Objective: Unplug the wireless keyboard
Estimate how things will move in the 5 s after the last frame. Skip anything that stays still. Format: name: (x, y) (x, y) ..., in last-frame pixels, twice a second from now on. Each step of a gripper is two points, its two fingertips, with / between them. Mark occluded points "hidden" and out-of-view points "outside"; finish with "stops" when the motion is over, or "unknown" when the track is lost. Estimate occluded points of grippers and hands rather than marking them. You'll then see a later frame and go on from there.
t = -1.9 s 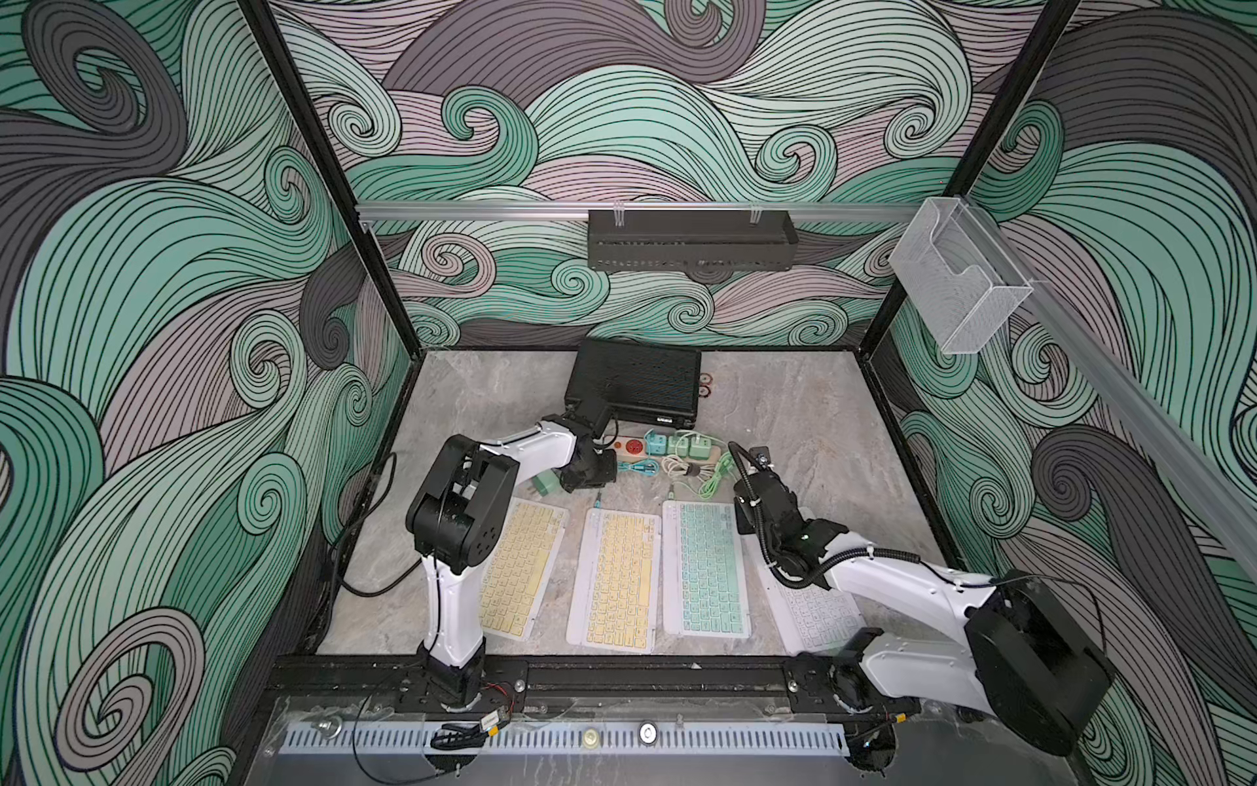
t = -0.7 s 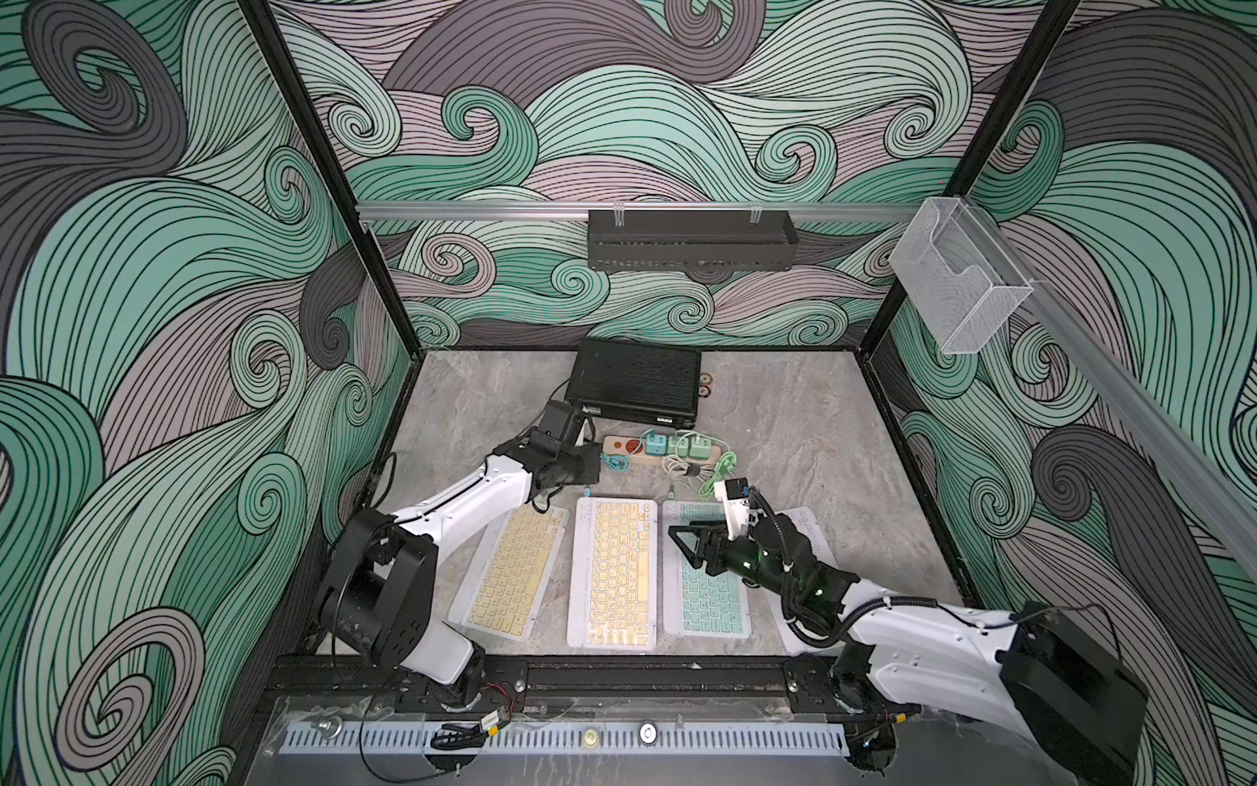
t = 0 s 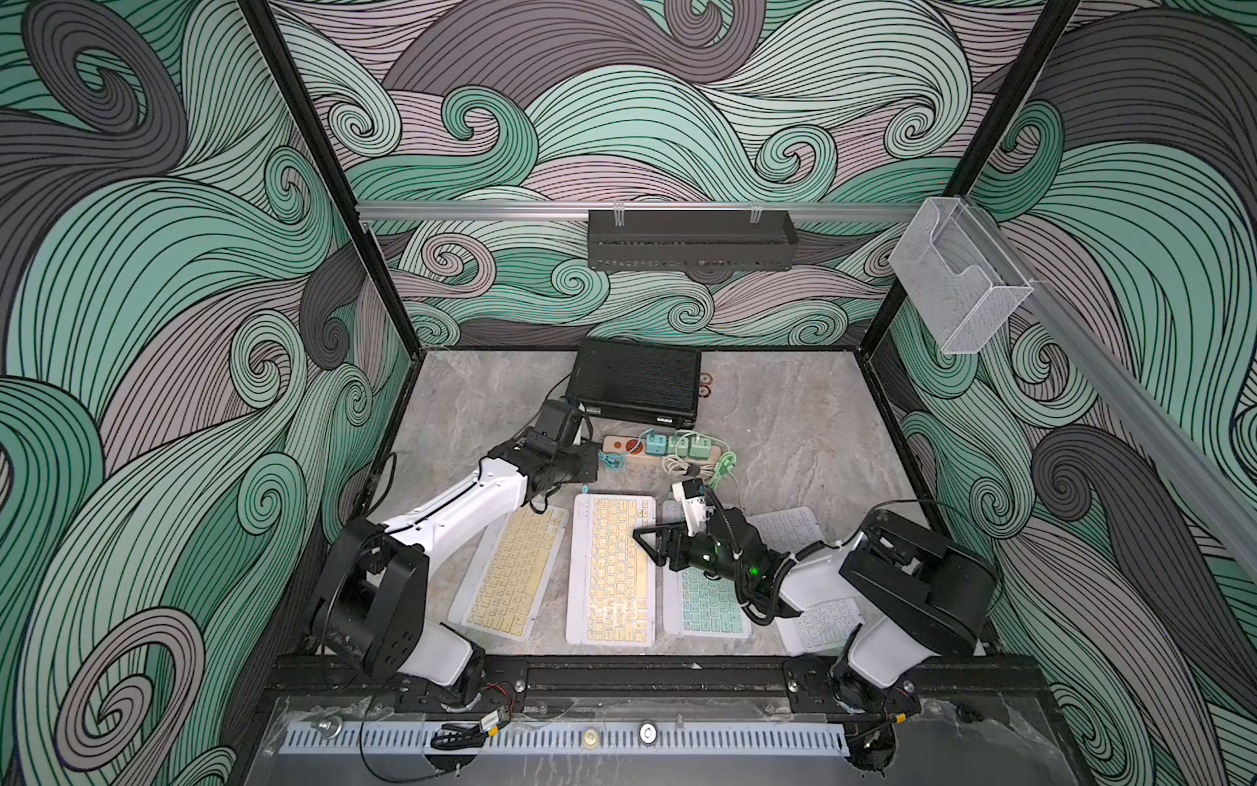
robot's left gripper: (589, 461)/(589, 461) (589, 460)/(589, 460) (576, 455)/(594, 454) (564, 454)/(587, 454) (555, 449)/(577, 450) (562, 451)/(585, 451) (564, 450)/(586, 450) (543, 448)/(563, 447) (580, 452)/(598, 453) (588, 454)/(594, 455) (591, 456)/(593, 456)
robot's right gripper: (634, 534)/(653, 530) (627, 526)/(637, 524) (633, 522)/(634, 522) (636, 517)/(637, 516) (649, 510)/(651, 508) (647, 519)/(649, 517) (644, 521)/(646, 518) (644, 520)/(645, 518) (644, 520)/(645, 518) (644, 520)/(645, 518) (635, 529)/(642, 520)

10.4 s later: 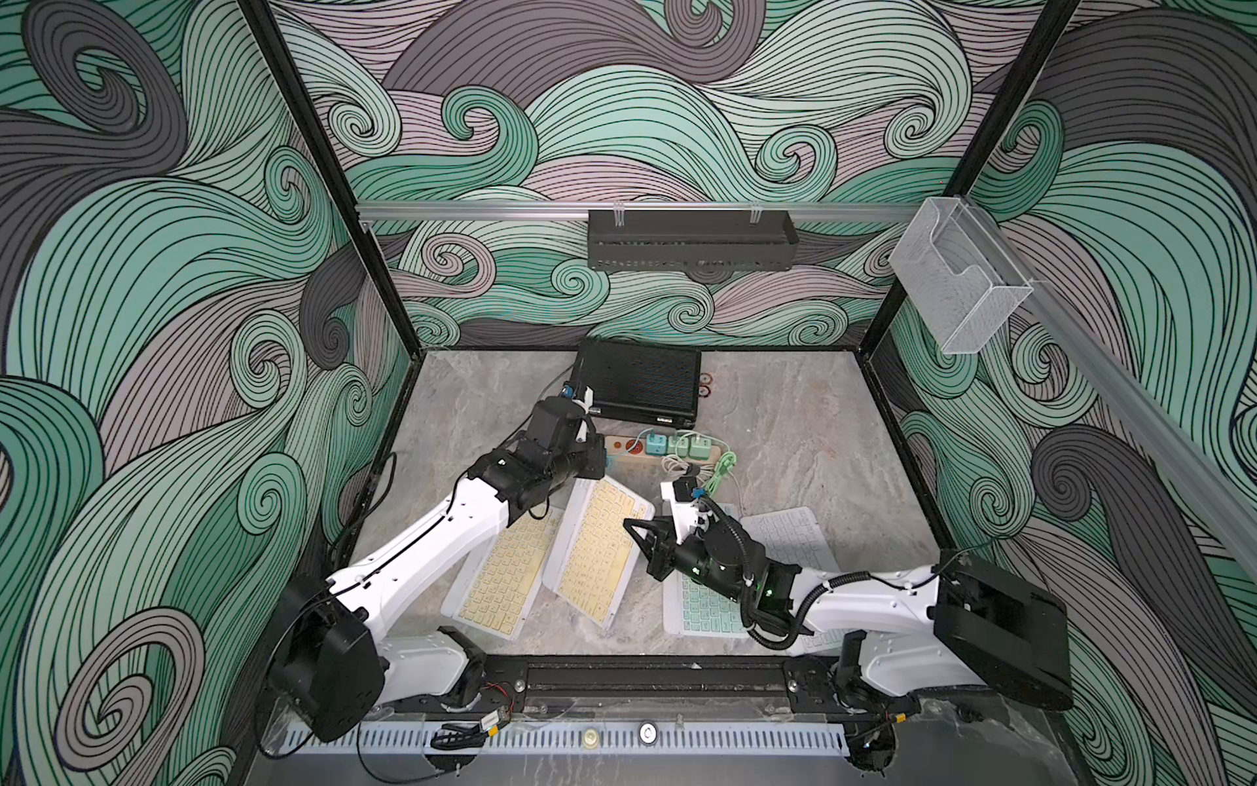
white keyboard with yellow keys: (597, 550) (595, 548) (589, 570) (601, 565) (589, 570) (592, 576) stops
teal charging cable: (601, 454) (599, 444) (599, 422) (596, 444) (590, 443) (588, 442) (587, 442) (589, 444) (591, 445) (597, 454) (606, 466)
robot's left gripper: (595, 442)/(598, 442) (601, 432)/(605, 433) (575, 398)/(579, 398) (573, 439)/(577, 439) (559, 436)/(563, 436) (558, 437)/(562, 436) (558, 437)/(562, 437) (558, 437)/(562, 437) (560, 439)/(564, 439) (561, 454)/(565, 454) (565, 450)/(570, 451)
robot's right gripper: (624, 525)/(626, 523) (624, 530)/(626, 528) (621, 546)/(623, 544) (634, 535)/(636, 534) (618, 536)/(620, 535) (618, 536)/(622, 534) (632, 542)/(647, 537) (637, 546)/(654, 540) (659, 471)/(680, 461) (654, 431)/(663, 417) (667, 454)/(671, 441)

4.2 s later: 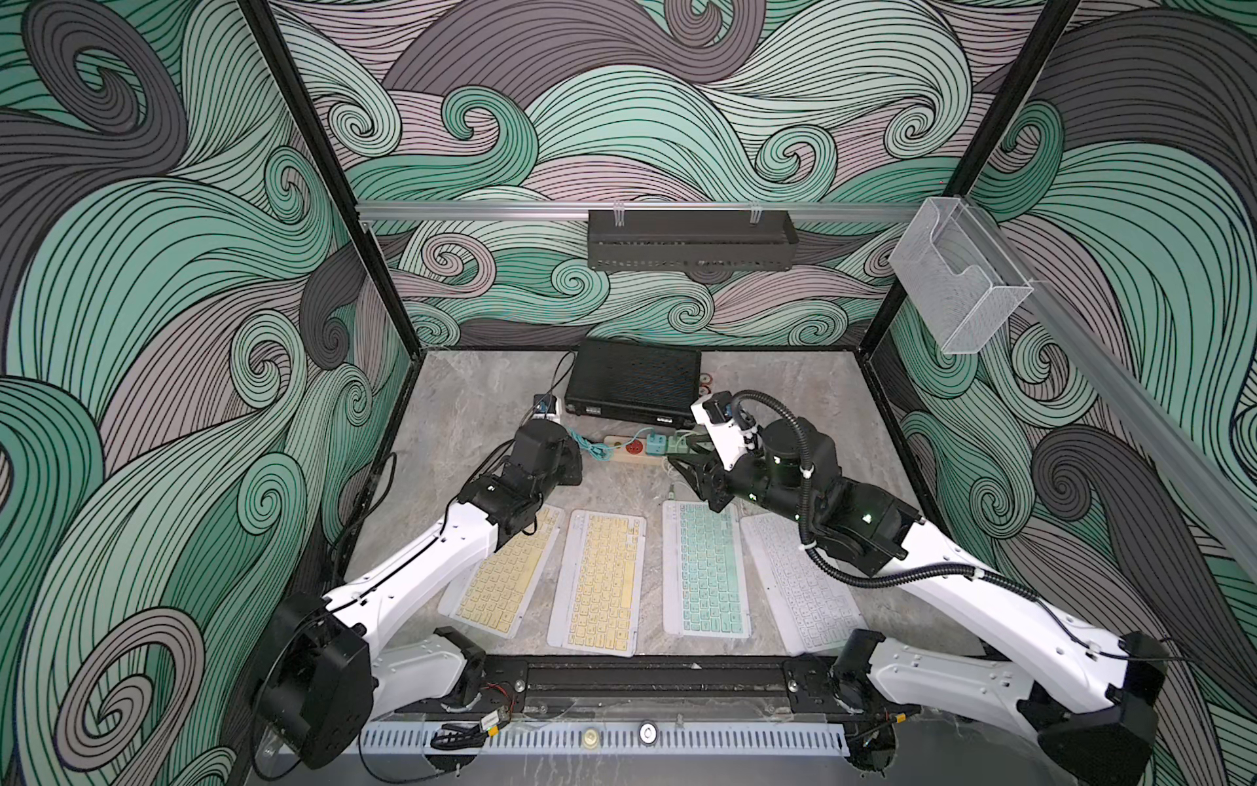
teal charging cable: (591, 446) (600, 459) (609, 471) (617, 481) stops
robot's left gripper: (564, 444)/(567, 444) (564, 453)/(568, 454) (561, 448)/(575, 450) (554, 449)/(570, 449) (553, 453)/(569, 452) (559, 448)/(574, 447) (583, 429)/(590, 426) (601, 441)/(604, 439) (620, 432)/(620, 432) (630, 436)/(630, 436) (633, 433)/(633, 433)
robot's right gripper: (669, 456)/(686, 441) (654, 452)/(661, 436) stops

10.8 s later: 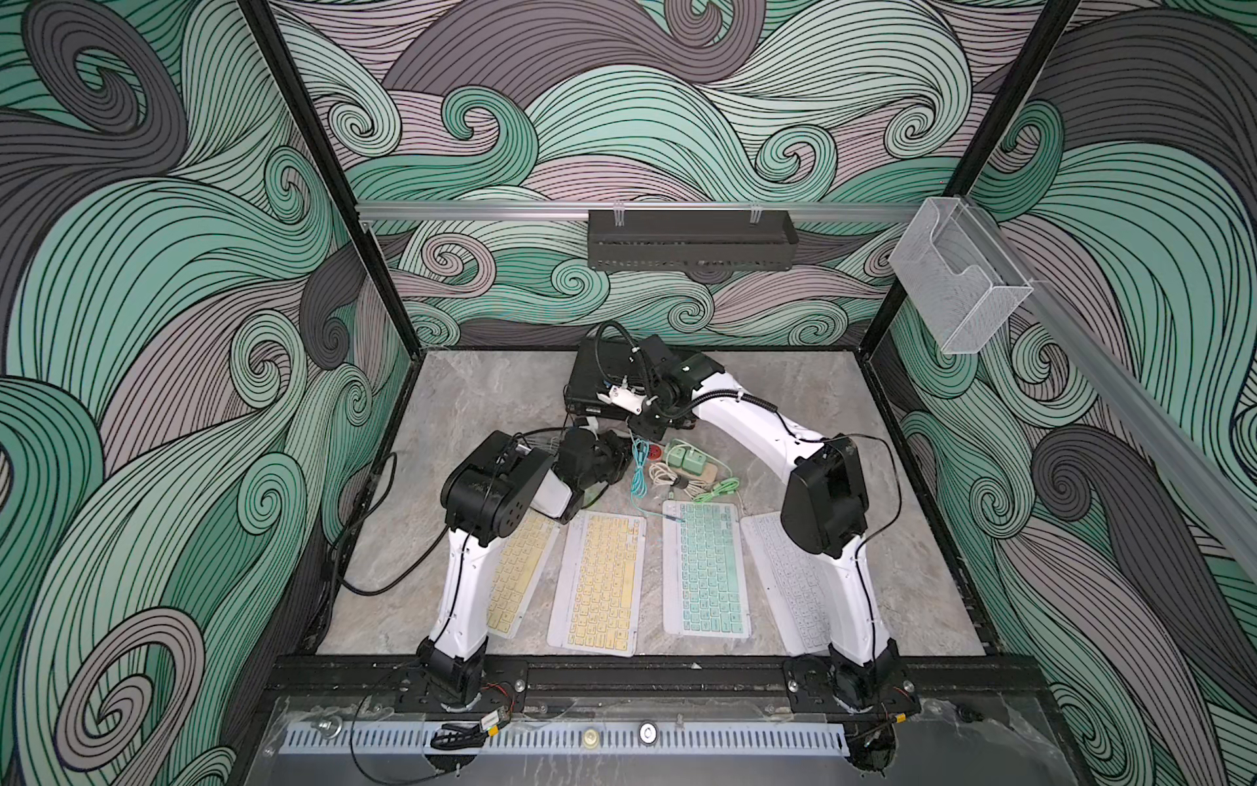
teal charging cable: (640, 472) (628, 447) (613, 431) (595, 426) (573, 464) (587, 485) (593, 494) (588, 496) (594, 497) (600, 493) (603, 487)
robot's left gripper: (639, 445)/(639, 444) (604, 440)/(608, 436) (563, 440)/(580, 437) (545, 443)/(569, 440) (518, 452)/(542, 442) (523, 458)/(547, 449) stops
robot's right gripper: (635, 430)/(640, 420) (637, 400)/(645, 389) (618, 408)/(628, 398) (607, 404)/(617, 395) (572, 421)/(582, 412) (607, 460)/(617, 451) (606, 479)/(615, 471) (594, 488)/(602, 480) (604, 483)/(622, 467) (604, 476)/(623, 459) (614, 472)/(628, 463)

